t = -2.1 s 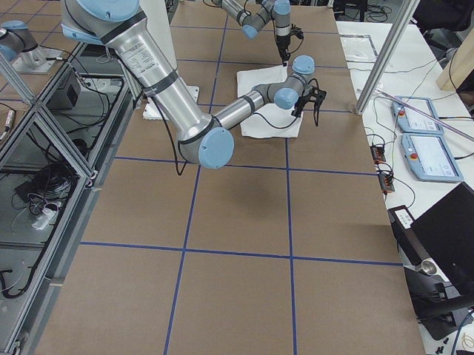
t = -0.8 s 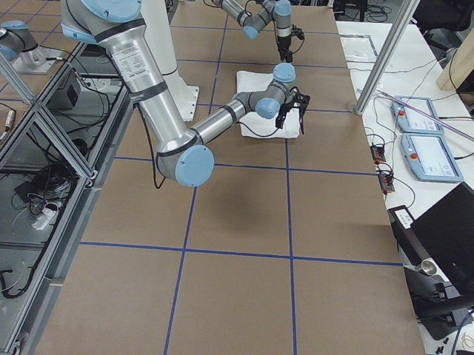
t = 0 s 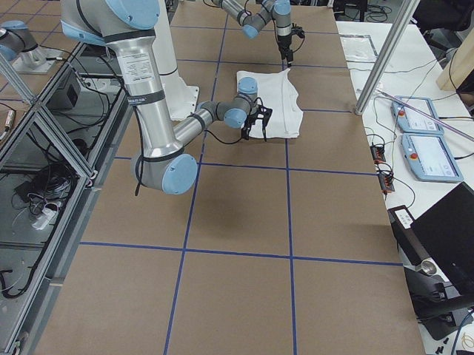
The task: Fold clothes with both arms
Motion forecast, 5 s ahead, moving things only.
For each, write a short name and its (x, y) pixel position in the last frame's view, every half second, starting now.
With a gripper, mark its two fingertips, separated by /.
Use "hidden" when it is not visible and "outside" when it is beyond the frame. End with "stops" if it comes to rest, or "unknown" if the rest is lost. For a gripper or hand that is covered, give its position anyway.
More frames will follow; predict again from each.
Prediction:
white shirt: (269, 104) (269, 104) (269, 104) (262, 112) (253, 121) (241, 129) (223, 134) (216, 136) stops
robot's left gripper: (283, 60)/(288, 67) (283, 60)/(288, 67) (283, 60)/(289, 67) (284, 60)/(289, 67) (284, 60)/(290, 67) (285, 60)/(291, 67) (285, 60)/(291, 67) (284, 62)/(290, 68) (263, 75)/(268, 81) (235, 81)/(240, 87) (226, 88)/(232, 96)
robot's right gripper: (253, 125)/(247, 139) (247, 125)/(241, 138) (243, 131)/(242, 133) (248, 132)/(248, 132) (235, 141)/(235, 141) (193, 143)/(192, 144) (164, 140)/(163, 141) (180, 120)/(175, 131) (223, 106)/(216, 122) (245, 103)/(238, 120) (248, 100)/(241, 117)

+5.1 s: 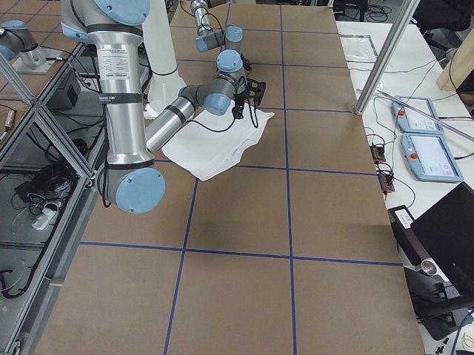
white shirt: (216, 136) (216, 136) (216, 136) (216, 136) (218, 135) (230, 128) (242, 120) (257, 113) (273, 109) (278, 108) (281, 108)
robot's left gripper: (225, 89)/(231, 97) (222, 91)/(227, 98) (222, 93)/(226, 99) (223, 93)/(227, 99) (225, 95)/(227, 98) (233, 94)/(233, 94) (257, 85)/(257, 85) (279, 81)/(280, 81) (305, 81)/(305, 81) (318, 82)/(318, 82) (318, 78)/(322, 81)
robot's right gripper: (248, 99)/(242, 117) (248, 99)/(242, 117) (248, 100)/(242, 118) (249, 100)/(242, 118) (249, 102)/(242, 120) (249, 104)/(242, 121) (251, 104)/(244, 122) (252, 105)/(245, 122) (252, 106)/(245, 123) (253, 106)/(246, 124) (258, 104)/(251, 121)

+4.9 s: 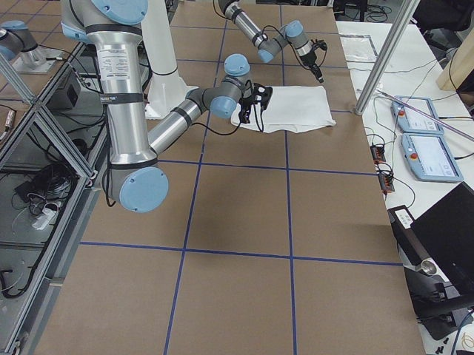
robot's left gripper: (318, 80)/(321, 83) (314, 72)/(319, 76) (295, 60)/(298, 64) (280, 49)/(281, 53) (277, 46)/(277, 50) stops
robot's right gripper: (255, 105)/(248, 122) (264, 105)/(258, 122) (266, 104)/(264, 118) (260, 103)/(261, 115) (248, 109)/(251, 119) (240, 111)/(243, 120) (238, 113)/(242, 122) (237, 116)/(241, 124) (240, 121)/(245, 129) (242, 133)/(248, 141) (257, 122)/(263, 131)

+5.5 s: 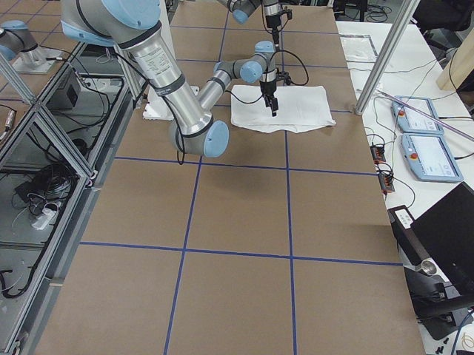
robot's left gripper: (277, 47)/(277, 52) (277, 48)/(277, 52) (277, 48)/(277, 52) (277, 48)/(277, 52) (277, 48)/(278, 53) (278, 48)/(278, 53) (277, 50)/(278, 54) (257, 66)/(260, 70) (235, 81)/(240, 86) (232, 83)/(238, 89) (233, 85)/(237, 90)
robot's right gripper: (267, 108)/(274, 116) (264, 112)/(271, 120) (261, 118)/(268, 126) (263, 120)/(269, 129) (264, 131)/(270, 140) (268, 130)/(273, 141) (270, 115)/(276, 126) (261, 107)/(264, 120) (257, 104)/(260, 118) stops

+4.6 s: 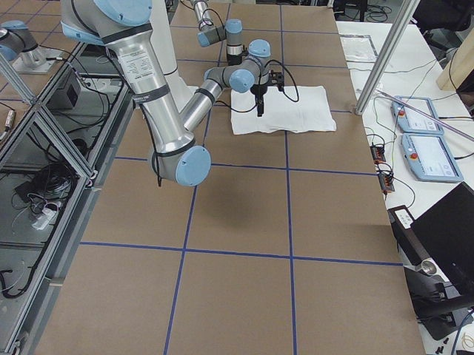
robot's right gripper: (257, 102)/(259, 116) (257, 102)/(259, 117) (257, 103)/(259, 117) (257, 103)/(259, 117) (257, 103)/(259, 117) (257, 103)/(259, 117) (257, 103)/(259, 118) (257, 103)/(259, 117) (255, 100)/(252, 114) (250, 101)/(242, 113) (248, 107)/(237, 117)

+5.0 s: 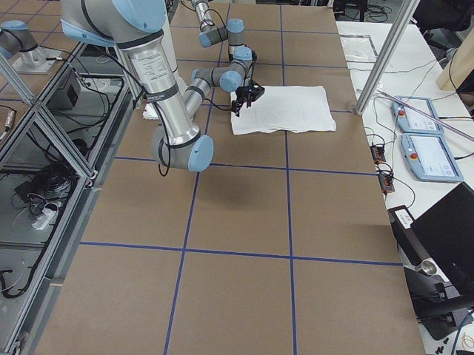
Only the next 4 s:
white shirt: (282, 109) (282, 109) (282, 109) (282, 110) (281, 110) (280, 110) (274, 109) (265, 107) (257, 105)
robot's left gripper: (238, 89)/(238, 89) (238, 89)/(238, 89) (237, 88)/(238, 88) (237, 88)/(237, 88) (237, 87)/(237, 87) (237, 87)/(237, 87) (237, 87)/(237, 87) (234, 82)/(234, 82) (212, 73)/(212, 73)
robot's right gripper: (248, 107)/(238, 116) (242, 114)/(231, 123) (238, 120)/(227, 129) (237, 121)/(226, 128) (235, 122)/(228, 128) (233, 124)/(231, 126) (234, 121)/(233, 121) (232, 109)/(231, 110) (212, 98)/(211, 98)

